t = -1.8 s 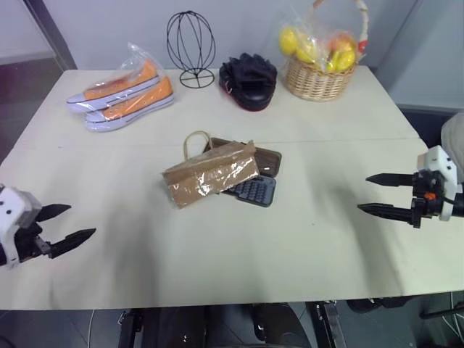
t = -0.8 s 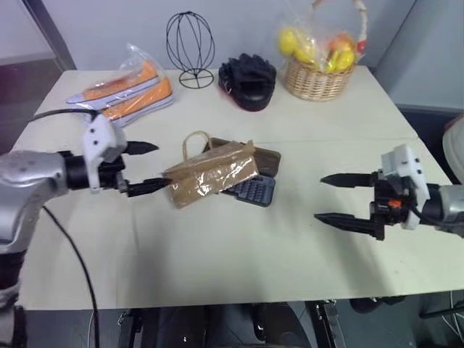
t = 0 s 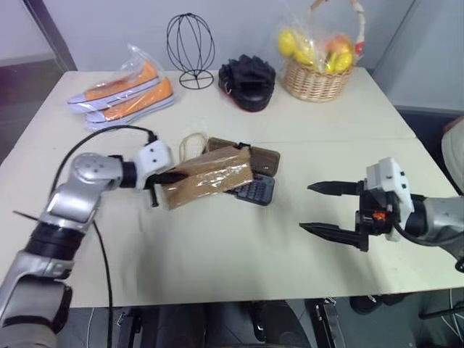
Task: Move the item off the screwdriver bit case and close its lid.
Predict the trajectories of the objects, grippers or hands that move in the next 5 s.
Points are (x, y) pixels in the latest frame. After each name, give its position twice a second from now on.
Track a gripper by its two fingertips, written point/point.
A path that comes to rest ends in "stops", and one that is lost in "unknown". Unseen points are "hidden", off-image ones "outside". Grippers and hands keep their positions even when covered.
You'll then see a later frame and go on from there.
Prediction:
brown paper bag in plastic wrap: (205, 175) (87, 205) (63, 208) (53, 210) stops
screwdriver bit case with hinged lid: (237, 171) (237, 171) (237, 171) (235, 171) (231, 170) (226, 170) (223, 171) (215, 184) (205, 205) (202, 218) (200, 223)
left gripper: (186, 175)/(188, 176) (67, 210)/(69, 212) (38, 217)/(40, 219) (35, 188)/(49, 208) (109, 179)/(115, 207) (150, 173)/(153, 206) (149, 169)/(153, 202) (150, 177)/(152, 212) (149, 198)/(147, 235) (144, 214)/(141, 253) (143, 213)/(141, 252)
right gripper: (307, 187)/(299, 225) (294, 182)/(290, 218) (289, 180)/(287, 216) (283, 175)/(281, 205) (265, 160)/(262, 179) (257, 153)/(255, 160) (259, 153)/(258, 156) (253, 160)/(253, 163) (241, 170)/(242, 177) (233, 172)/(234, 185) (235, 181)/(233, 199)

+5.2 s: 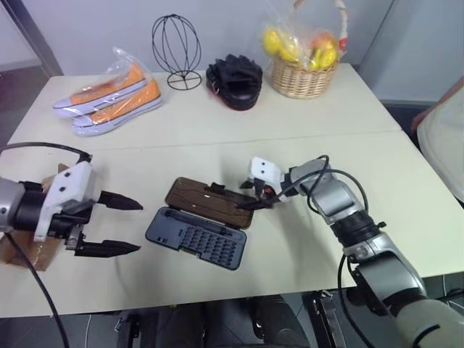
screwdriver bit case with hinged lid: (200, 223) (208, 225) (218, 231) (227, 234) (230, 230) (231, 228) stops
left gripper: (144, 208)/(141, 247) (144, 206)/(141, 244) (147, 211)/(145, 249) (152, 220)/(150, 258) (168, 228)/(167, 254) (188, 239)/(189, 250) (200, 245)/(202, 247) (201, 246)/(202, 249) (201, 247)/(202, 249) (181, 200)/(182, 202) (173, 175)/(173, 178)
right gripper: (239, 186)/(235, 207) (236, 189)/(235, 195) (239, 193)/(239, 196) (241, 194)/(242, 196) (246, 192)/(246, 195) (249, 191)/(250, 194) (251, 190)/(252, 193) (254, 188)/(255, 191) stops

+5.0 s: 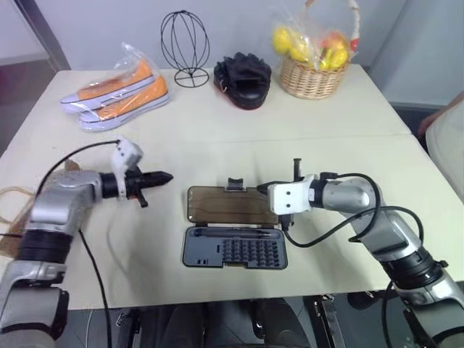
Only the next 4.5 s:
screwdriver bit case with hinged lid: (234, 227) (237, 228) (241, 235) (242, 242) (243, 249) (242, 252) (243, 251) (242, 247) (241, 245) (241, 243)
left gripper: (173, 175)/(173, 178) (202, 185)/(203, 187) (215, 197)/(215, 200) (221, 214)/(221, 217) (227, 231)/(226, 234) (232, 202)/(232, 204) (238, 223)/(237, 225) (224, 217)/(222, 224) (186, 200)/(184, 219) (148, 183)/(146, 213)
right gripper: (257, 187)/(257, 189) (258, 186)/(259, 189) (269, 210)/(269, 212) (286, 248)/(286, 251) (304, 286)/(304, 289) (268, 286)/(268, 289) (232, 273)/(232, 275) (247, 260)/(247, 270) (284, 250)/(284, 279) (322, 239)/(320, 288)

